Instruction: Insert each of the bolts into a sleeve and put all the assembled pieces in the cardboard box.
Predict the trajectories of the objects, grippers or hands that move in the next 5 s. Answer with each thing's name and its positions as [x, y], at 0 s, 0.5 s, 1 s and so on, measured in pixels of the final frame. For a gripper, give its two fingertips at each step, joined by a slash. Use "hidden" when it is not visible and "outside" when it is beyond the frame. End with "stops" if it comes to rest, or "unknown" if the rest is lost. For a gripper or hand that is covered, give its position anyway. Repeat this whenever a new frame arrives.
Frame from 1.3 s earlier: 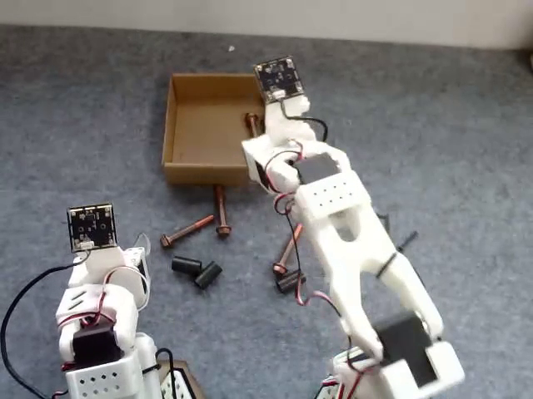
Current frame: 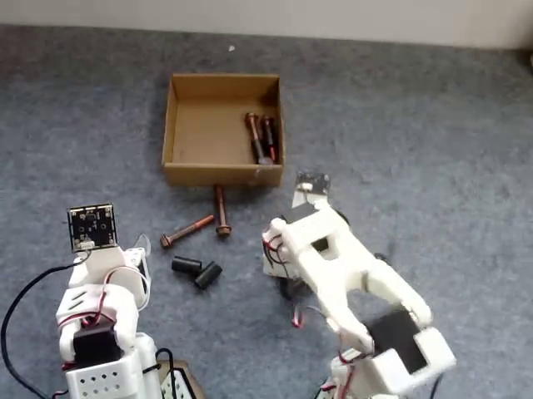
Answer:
black sleeve: [290, 281] [295, 281] [300, 281] [305, 281] [301, 280] hidden hidden hidden hidden hidden hidden
left gripper: [127, 243]/[142, 238] [127, 243]/[142, 238] [127, 243]/[142, 239] [127, 244]/[142, 239] [127, 244]/[142, 239] [127, 244]/[142, 239] [148, 235]/[167, 237] [175, 224]/[198, 234] [193, 215]/[215, 231] [198, 209]/[212, 228] [202, 204]/[208, 225]
right gripper: [283, 283]/[310, 279] [286, 281]/[311, 277] [290, 280]/[313, 275] [293, 278]/[315, 273] [292, 278]/[310, 274] [321, 245]/[338, 244] [346, 230]/[362, 232] [370, 219]/[384, 226] [384, 212]/[397, 222] stops

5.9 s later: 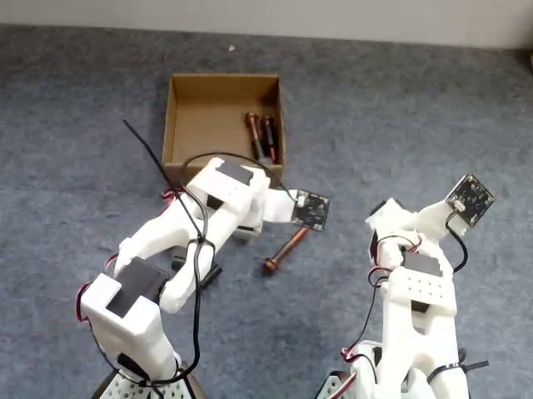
left gripper: [229, 208]/[225, 233] [222, 201]/[222, 223] [213, 201]/[215, 227] [231, 204]/[230, 227] [246, 207]/[247, 228] [252, 206]/[269, 227] [254, 207]/[273, 229] [253, 210]/[264, 233] [252, 211]/[260, 233] [246, 209]/[254, 223] [235, 206]/[245, 213]
right gripper: [382, 214]/[396, 224] [382, 214]/[396, 224] [382, 214]/[396, 224] [380, 211]/[393, 221] [378, 209]/[391, 219] [378, 209]/[391, 219] [378, 209]/[391, 219] [378, 209]/[391, 219] [377, 209]/[391, 219] [373, 209]/[388, 217] [357, 211]/[373, 216]

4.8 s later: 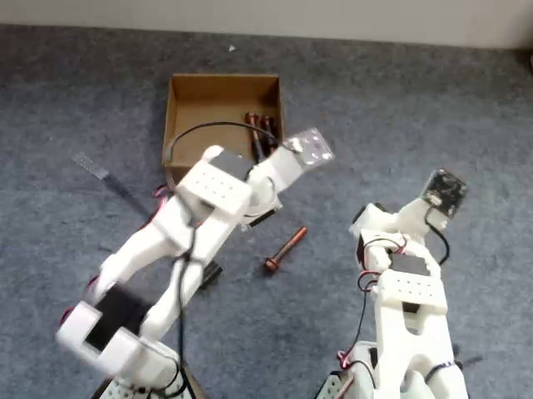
black sleeve: [379, 209] [346, 213] [309, 224] [277, 225] [257, 233] [252, 237] [251, 237] [251, 236] [252, 235] [254, 234] [264, 229]
copper bolt: hidden hidden [223, 185] [222, 179] [239, 194] [239, 198] [237, 198] [236, 199] [238, 202] [244, 207] [259, 210]
left gripper: [242, 208]/[251, 216] [225, 204]/[236, 209] [218, 184]/[232, 186] [214, 176]/[233, 178] [230, 191]/[249, 195] [230, 195]/[250, 198] [228, 195]/[248, 198] [226, 195]/[246, 198] [229, 197]/[248, 201] [235, 202]/[254, 207] [212, 211]/[234, 215]
right gripper: [371, 209]/[386, 215] [336, 214]/[354, 217] [299, 225]/[317, 224] [268, 230]/[286, 224] [249, 240]/[265, 227] [245, 246]/[259, 228] [244, 246]/[259, 229] [244, 247]/[258, 230] [245, 246]/[259, 229] [247, 244]/[261, 227] [256, 235]/[272, 222]

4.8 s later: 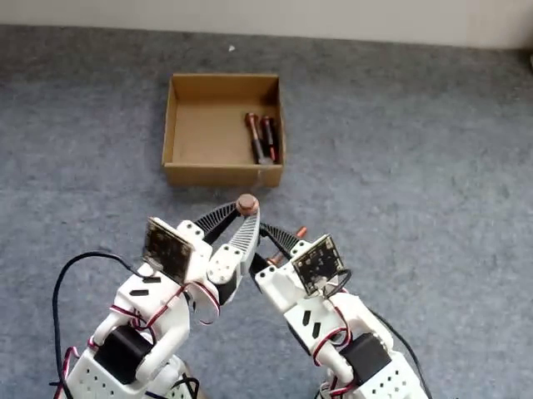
black sleeve: [255, 234] [277, 223] [290, 223] [280, 175] [253, 125] [246, 146] [235, 160] stops
copper bolt: [247, 209] [275, 212] [291, 216] [280, 169] [253, 120] [244, 145] [231, 159] stops
black sleeve: hidden [187, 266] [187, 266] [187, 266] [187, 266] [187, 266] [187, 266] hidden hidden [180, 276] [183, 271]
left gripper: [238, 205]/[257, 210] [172, 220]/[200, 223] [110, 243]/[131, 241] [112, 251]/[126, 248] stops
right gripper: [248, 243]/[262, 226] [268, 224]/[287, 215] [280, 221]/[300, 215] [269, 174]/[291, 170] [243, 127]/[263, 122] [251, 154]/[272, 147] [249, 200]/[269, 188] [224, 262]/[235, 241] [205, 286]/[214, 262] [197, 286]/[205, 262] [215, 282]/[225, 262]

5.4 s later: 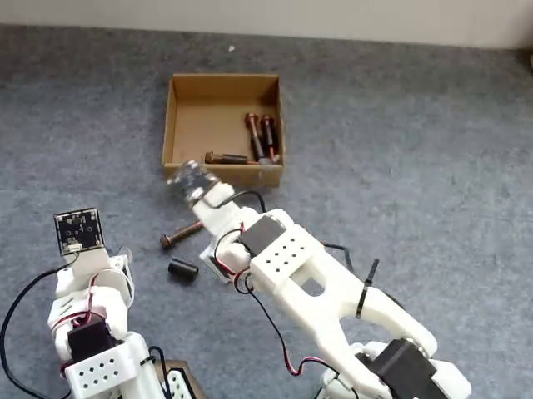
left gripper: [112, 251]/[126, 248] [112, 251]/[126, 248] [112, 251]/[126, 248] [112, 251]/[126, 248] [112, 251]/[126, 248] [112, 251]/[126, 248] [112, 251]/[126, 248] [112, 251]/[126, 248] [112, 251]/[126, 248] [113, 251]/[127, 247] [123, 245]/[139, 244]
right gripper: [217, 268]/[233, 252] [222, 271]/[232, 251] [232, 290]/[235, 267] [228, 287]/[231, 266] [231, 286]/[237, 266] [240, 287]/[252, 270] [245, 285]/[253, 269] [249, 292]/[252, 275] [248, 284]/[256, 269] [288, 242]/[302, 236] [352, 224]/[368, 226]

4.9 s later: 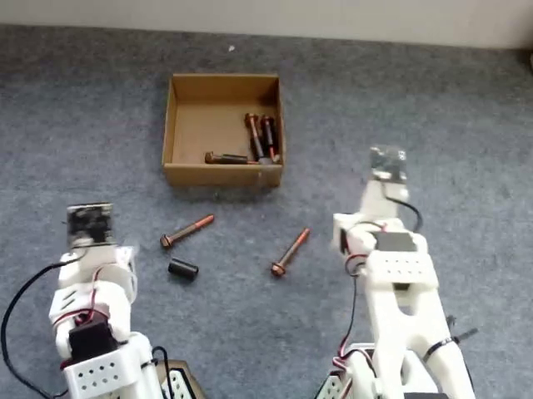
copper bolt: [187, 231] [187, 231] [187, 231] [187, 231] [187, 231] [191, 231] [194, 227] [198, 234] [200, 242] [196, 244] [195, 244]
left gripper: [117, 249]/[132, 246] [149, 227]/[168, 234] [179, 208]/[198, 224] [190, 206]/[206, 222] [185, 215]/[200, 227] [190, 213]/[202, 223] [189, 204]/[202, 207] [182, 220]/[191, 216] [174, 235]/[181, 225] [167, 233]/[183, 221] [162, 224]/[192, 218]
right gripper: [351, 226]/[367, 228] [357, 218]/[372, 221] [361, 211]/[376, 216] stops

